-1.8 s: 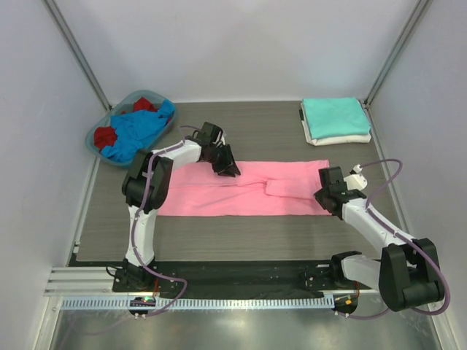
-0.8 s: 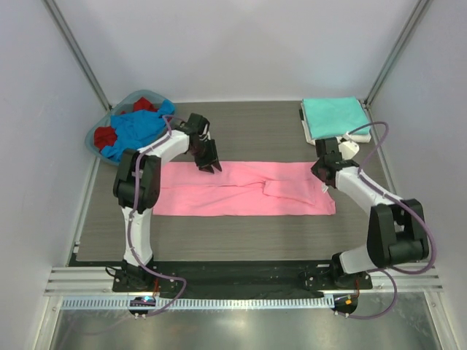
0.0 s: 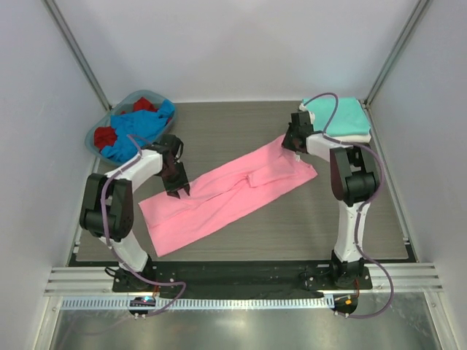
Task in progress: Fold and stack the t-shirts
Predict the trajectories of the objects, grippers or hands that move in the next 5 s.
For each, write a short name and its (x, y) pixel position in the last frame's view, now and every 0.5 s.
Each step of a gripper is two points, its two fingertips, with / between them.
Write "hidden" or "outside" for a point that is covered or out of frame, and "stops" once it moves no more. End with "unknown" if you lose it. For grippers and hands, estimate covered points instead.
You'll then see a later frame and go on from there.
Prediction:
pink t-shirt: (225, 195) (228, 178) (228, 178) (234, 186) (239, 187) (242, 182) (243, 180) stops
robot's left gripper: (182, 197)/(189, 194) (199, 193)/(206, 191) (210, 223)/(217, 221) (231, 236)/(239, 234) (247, 213)/(257, 213) (205, 198)/(216, 196) (195, 224)/(205, 223) (204, 214)/(214, 212) (204, 213)/(214, 211) (204, 214)/(213, 212) (202, 220)/(213, 219)
robot's right gripper: (284, 145)/(286, 146) (264, 116)/(265, 116) (262, 112)/(270, 115) (290, 120)/(298, 124) (293, 133)/(299, 137) (287, 116)/(289, 117) (285, 132)/(293, 137) (262, 215)/(270, 219) (249, 239)/(257, 243) (249, 246)/(255, 249) (259, 252)/(259, 252)

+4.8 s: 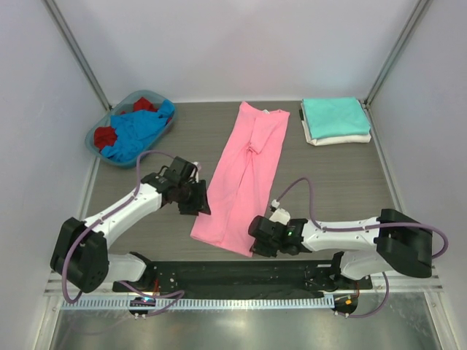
pink t-shirt: (243, 180) (251, 185) (254, 187) (254, 187) (254, 187) (254, 187) (255, 185) (256, 175) (256, 163) (256, 155) (256, 153)
robot's left gripper: (201, 214)/(211, 213) (205, 238)/(215, 238) (214, 245)/(220, 245) (214, 245)/(220, 244) (212, 246)/(221, 246) (217, 249)/(218, 249) (219, 248)/(219, 248) (232, 220)/(232, 220) (232, 179)/(232, 179) (235, 156)/(235, 156) (234, 149)/(234, 149)
robot's right gripper: (253, 251)/(253, 251) (275, 253)/(275, 253) (280, 255)/(283, 256) (278, 256)/(283, 258) (277, 258)/(282, 260) (281, 261)/(281, 261) (284, 258)/(284, 258) (283, 225)/(283, 225) (285, 178)/(285, 178) (283, 154)/(283, 154) (284, 147)/(284, 147)

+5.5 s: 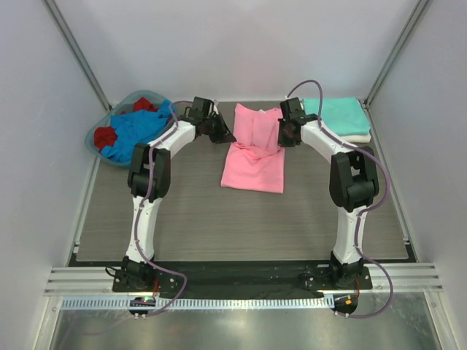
pink t-shirt: (255, 150) (257, 149) (257, 147) (257, 147) (257, 147) (257, 151) (257, 166) (258, 179) (259, 182) stops
robot's left gripper: (236, 139)/(236, 139) (236, 136)/(236, 136) (232, 133)/(235, 131) (215, 143)/(221, 138) (222, 176)/(228, 172) (227, 177)/(227, 177) (226, 199)/(226, 199) (220, 222)/(223, 221) (223, 216)/(228, 214) (230, 215)/(232, 214) (231, 217)/(231, 217)
robot's right gripper: (283, 145)/(283, 145) (287, 139)/(287, 139) (285, 135)/(286, 135) (284, 140)/(293, 141) (280, 174)/(289, 176) (283, 184)/(283, 184) (286, 202)/(286, 202) (289, 220)/(293, 222) (289, 217)/(295, 219) stops

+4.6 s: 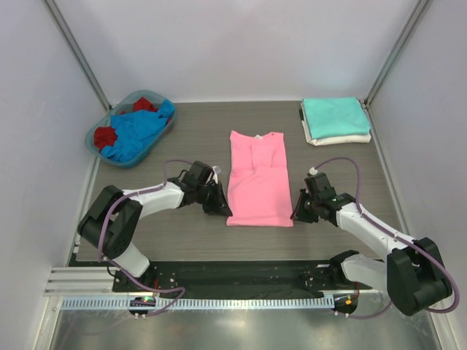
robot's left gripper: (232, 214)/(232, 214) (231, 220)/(231, 220) (226, 217)/(231, 215) (225, 183)/(231, 182) (228, 180)/(234, 179) (233, 178)/(233, 178) (230, 169)/(236, 167) (224, 171)/(230, 169) (213, 192)/(222, 191) (217, 220)/(227, 217) (227, 225)/(236, 221)
robot's right gripper: (292, 217)/(292, 217) (295, 221)/(295, 221) (296, 225)/(296, 225) (296, 225)/(296, 225) (296, 225)/(296, 225) (298, 224)/(298, 224) (298, 211)/(300, 212) (275, 177)/(275, 177) (267, 183)/(267, 183) (274, 183)/(280, 185) (293, 223)/(300, 227)

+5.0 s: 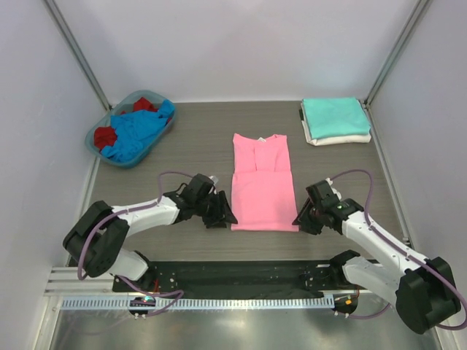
pink t-shirt: (263, 185) (263, 185) (263, 185) (264, 183) (264, 182) (263, 173) (261, 162) (259, 160) (259, 160) (259, 162) (258, 165)
robot's left gripper: (228, 226)/(237, 221) (233, 229)/(239, 226) (234, 227)/(234, 227) (237, 223)/(237, 223) (240, 205)/(240, 205) (235, 150)/(235, 150) (238, 136)/(238, 136) (221, 136)/(226, 132) (231, 172)/(239, 169) (231, 176)/(231, 176) (228, 186)/(228, 186)
robot's right gripper: (293, 223)/(300, 228) (296, 227)/(302, 231) (300, 226)/(300, 226) (305, 216)/(305, 216) (306, 203)/(306, 203) (300, 142)/(300, 142) (287, 135)/(287, 135) (281, 126)/(290, 129) (283, 164)/(293, 167) (286, 182)/(288, 182) (288, 188)/(288, 188)

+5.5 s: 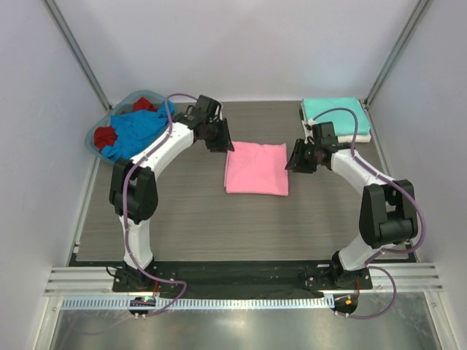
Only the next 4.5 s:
robot's left gripper: (229, 151)/(234, 150) (238, 149)/(242, 147) (234, 141)/(239, 138) (240, 180)/(244, 178) (228, 183)/(233, 182) (224, 173)/(228, 172) (229, 167)/(234, 165) (228, 174)/(232, 172) stops
robot's right gripper: (286, 168)/(293, 170) (281, 149)/(284, 150) (284, 145)/(287, 146) (260, 183)/(262, 183) (267, 182)/(270, 182) (277, 194)/(281, 195) (280, 152)/(296, 156) (274, 146)/(290, 150) (270, 149)/(281, 151) (278, 154)/(278, 154)

